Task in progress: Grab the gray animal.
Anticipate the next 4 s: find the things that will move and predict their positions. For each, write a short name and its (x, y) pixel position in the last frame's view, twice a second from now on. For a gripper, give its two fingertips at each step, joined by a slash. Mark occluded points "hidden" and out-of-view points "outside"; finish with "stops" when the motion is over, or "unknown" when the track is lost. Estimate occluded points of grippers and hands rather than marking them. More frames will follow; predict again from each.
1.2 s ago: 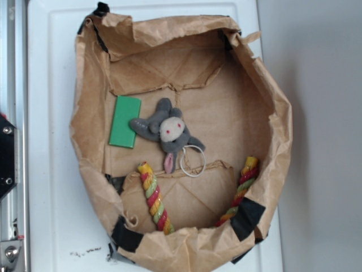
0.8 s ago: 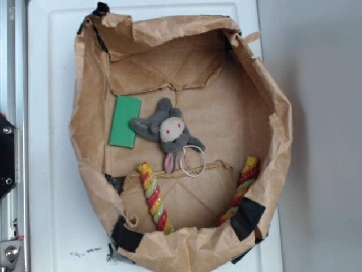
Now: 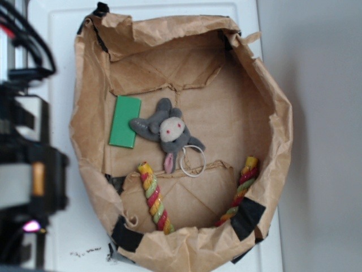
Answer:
gray plush donkey: (166, 131) (166, 131) (166, 131) (166, 131) (166, 131) (168, 130) (171, 128) (168, 129) (153, 130)
robot's right gripper: (23, 150)/(13, 244) (143, 147)/(109, 220) (171, 127)/(134, 190) (176, 117)/(145, 172) (186, 119)/(159, 163) (163, 125)/(133, 163) (168, 125)/(145, 159) (167, 126)/(148, 156) (146, 124)/(126, 157)

